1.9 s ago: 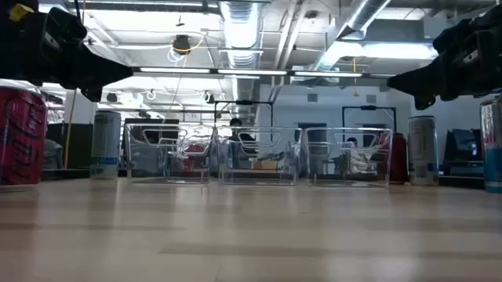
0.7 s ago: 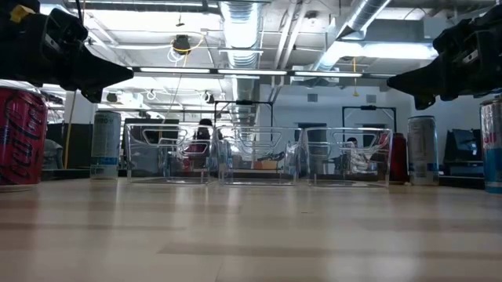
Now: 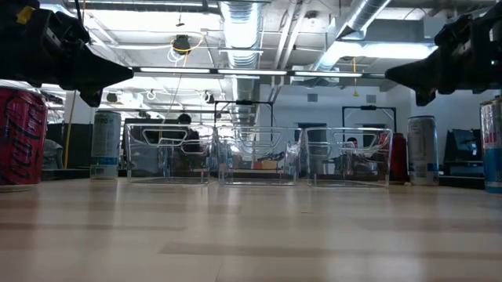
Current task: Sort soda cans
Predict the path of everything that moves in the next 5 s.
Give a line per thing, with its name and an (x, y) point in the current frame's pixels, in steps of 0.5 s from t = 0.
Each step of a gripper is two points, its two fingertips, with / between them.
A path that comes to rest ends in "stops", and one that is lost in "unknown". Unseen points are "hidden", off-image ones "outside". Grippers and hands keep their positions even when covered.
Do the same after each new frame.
robot's left gripper: (130, 83)/(130, 83) (134, 44)/(134, 43) (134, 25)/(135, 11) (142, 29)/(152, 19) (119, 56)/(136, 53) (106, 93)/(123, 97) (104, 95)/(127, 100) (100, 106)/(126, 114) (96, 109)/(120, 119) (94, 116)/(119, 123) (103, 116)/(125, 122)
robot's right gripper: (387, 74)/(386, 76) (399, 12)/(398, 15) outside (356, 24)/(361, 41) (338, 45)/(345, 60) (332, 59)/(340, 70) (331, 64)/(339, 74) (332, 66)/(339, 76) (334, 73)/(341, 83) stops

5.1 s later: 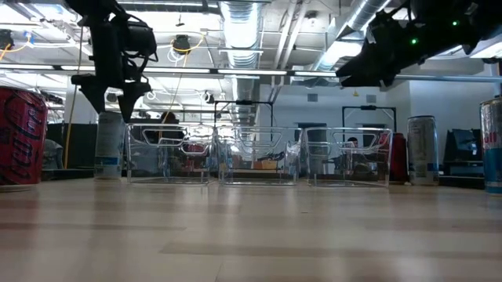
slim silver can with blue band: (109, 146) (114, 146) (114, 146) (125, 125) (136, 104) (150, 113) (165, 129) (180, 145) stops
robot's left gripper: (103, 116)/(125, 122) (106, 124)/(124, 129) (105, 124)/(122, 128) (101, 120)/(117, 124) (124, 86)/(140, 87) (158, 72)/(171, 69) (171, 107)/(184, 108) (174, 124)/(186, 126) (174, 124)/(187, 127) (170, 116)/(185, 120) (145, 76)/(159, 72)

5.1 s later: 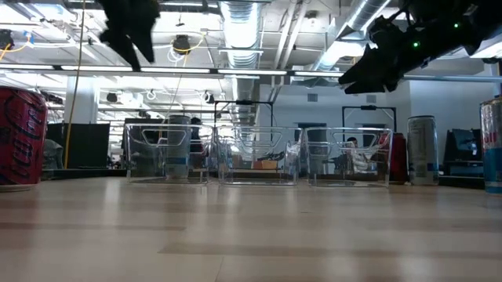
robot's left gripper: (137, 68)/(150, 63) (95, 55)/(103, 40) outside outside outside outside outside outside outside outside outside

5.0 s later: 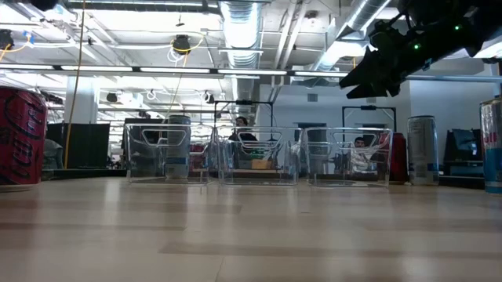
slim silver can with blue band: hidden hidden (1, 115) (22, 106) (75, 78) (132, 56) (173, 64) (181, 120) (205, 133) (207, 144) (203, 146)
red Coca-Cola can: (16, 139) (23, 139) (28, 139) stops
robot's left gripper: outside outside outside (17, 55)/(26, 49) (66, 47)/(79, 37) (123, 29)/(138, 15) (159, 43)/(174, 35) (178, 94)/(189, 94) (204, 106)/(209, 107) (206, 117)/(210, 119) (203, 119)/(206, 119)
robot's right gripper: (338, 85)/(347, 97) (339, 85)/(347, 97) (338, 85)/(347, 97) (338, 85)/(347, 97) (338, 83)/(346, 96) (338, 83)/(346, 96) (338, 83)/(346, 96) (335, 95)/(344, 106) (324, 106)/(334, 115) stops

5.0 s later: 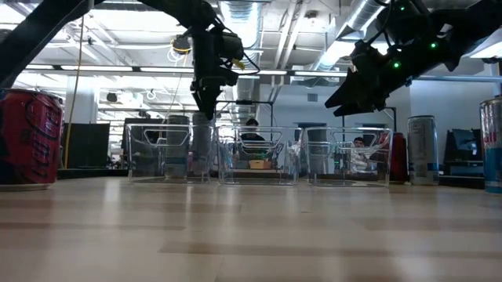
robot's left gripper: (203, 119)/(206, 119) (208, 118)/(213, 119) (190, 104)/(194, 108) (187, 68)/(194, 70) (162, 31)/(170, 27) (91, 39)/(91, 24) outside outside outside outside outside
robot's right gripper: (324, 106)/(334, 115) (324, 106)/(334, 115) (324, 106)/(334, 115) (324, 105)/(333, 114) (324, 105)/(333, 115) (318, 86)/(324, 98) (317, 83)/(323, 96) (318, 87)/(324, 100) (318, 91)/(326, 103) (321, 96)/(328, 107) (320, 95)/(328, 106)

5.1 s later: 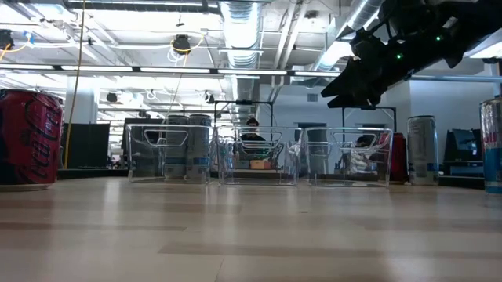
slim silver can with blue band: hidden hidden hidden hidden hidden (112, 52) (149, 74) (161, 102) (162, 118) (163, 134) (164, 144)
robot's left gripper: outside outside outside outside outside (89, 31)/(108, 20) (136, 42)/(154, 34) (151, 85)/(167, 83) (155, 115)/(166, 116) (157, 115)/(169, 117) (156, 95)/(169, 97)

